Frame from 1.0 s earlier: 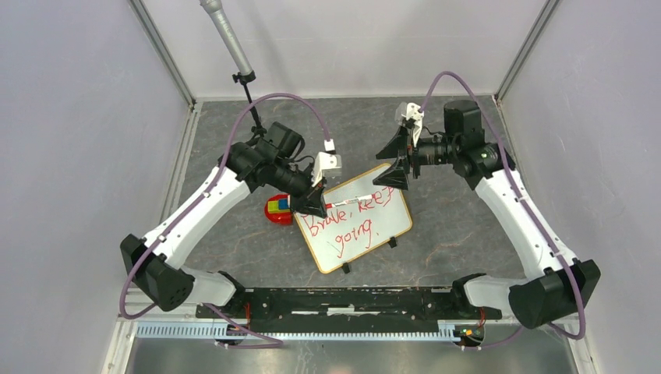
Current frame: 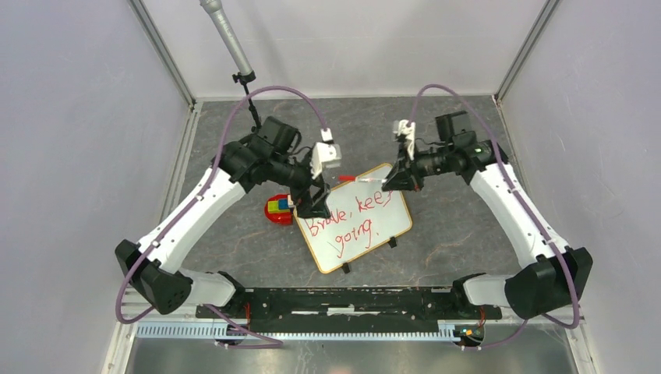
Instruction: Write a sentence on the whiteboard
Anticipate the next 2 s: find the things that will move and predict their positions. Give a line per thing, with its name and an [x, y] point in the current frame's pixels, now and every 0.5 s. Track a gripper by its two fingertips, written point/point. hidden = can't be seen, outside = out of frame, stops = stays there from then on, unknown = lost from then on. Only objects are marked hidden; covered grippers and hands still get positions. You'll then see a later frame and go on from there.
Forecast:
white marker with red cap: [364, 180] [454, 179] [489, 185] [486, 194] [482, 204]
robot's left gripper: [325, 186]/[330, 213] [294, 159]/[312, 175] [285, 160]/[304, 174] [278, 162]/[297, 174] [252, 171]/[273, 176]
robot's right gripper: [383, 185]/[383, 184] [481, 160]/[482, 160] [495, 210]/[496, 210] [490, 218]/[500, 214] [485, 207]/[510, 197]

